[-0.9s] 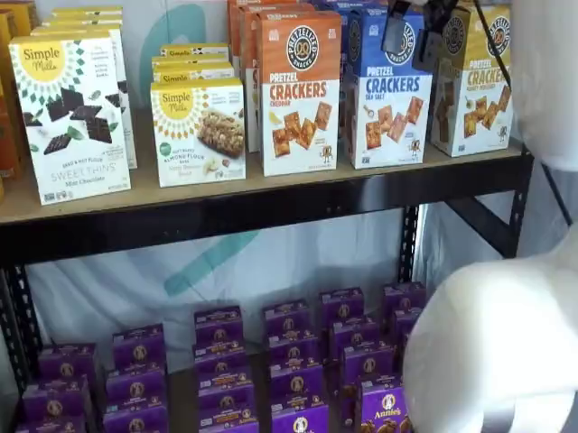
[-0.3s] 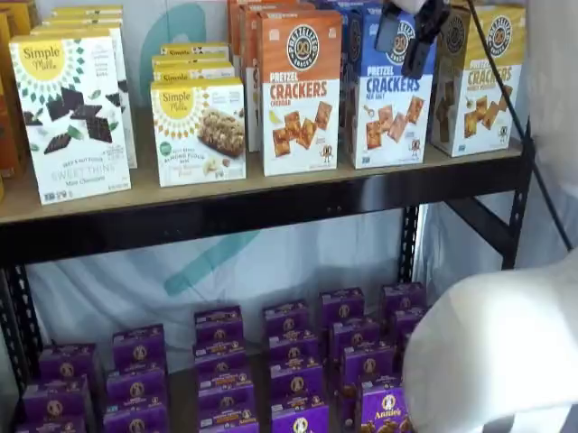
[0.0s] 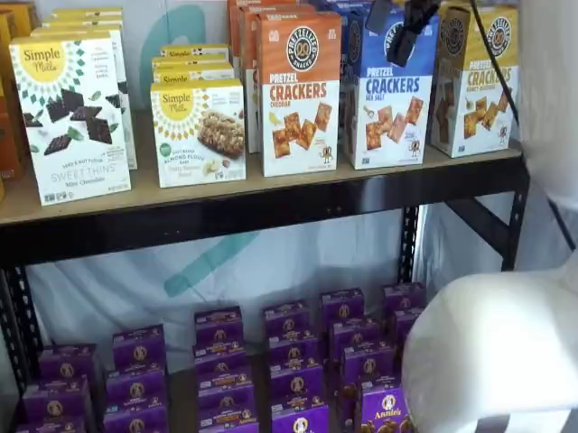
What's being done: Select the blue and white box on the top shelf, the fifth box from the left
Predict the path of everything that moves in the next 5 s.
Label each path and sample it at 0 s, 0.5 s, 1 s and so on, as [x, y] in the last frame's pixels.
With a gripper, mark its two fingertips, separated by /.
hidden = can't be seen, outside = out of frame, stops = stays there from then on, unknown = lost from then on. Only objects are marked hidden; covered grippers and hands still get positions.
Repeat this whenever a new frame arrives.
black two-finger gripper: [373, 30]/[396, 63] [373, 2]/[388, 34] [379, 0]/[390, 23] [377, 3]/[387, 31] [379, 9]/[388, 35] [382, 14]/[393, 40] [383, 22]/[396, 47] [384, 29]/[398, 54] [385, 38]/[398, 55] [387, 45]/[397, 57] [388, 45]/[398, 57]

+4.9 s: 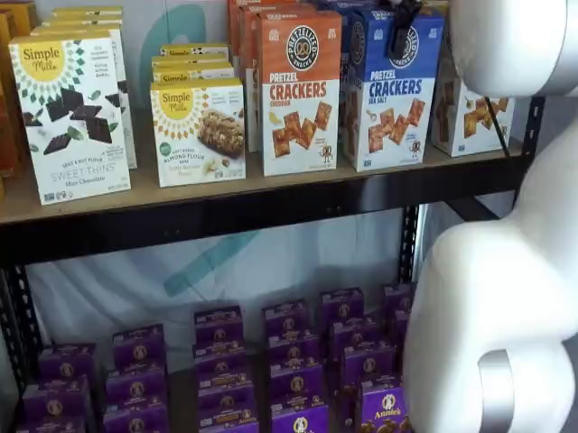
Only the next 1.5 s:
blue and white pretzel crackers box: [394, 88] [402, 88] [413, 92] [429, 109]
black two-finger gripper: [387, 46]/[396, 58] [396, 42]/[406, 53] [407, 43]/[418, 54] [422, 59]/[434, 72]

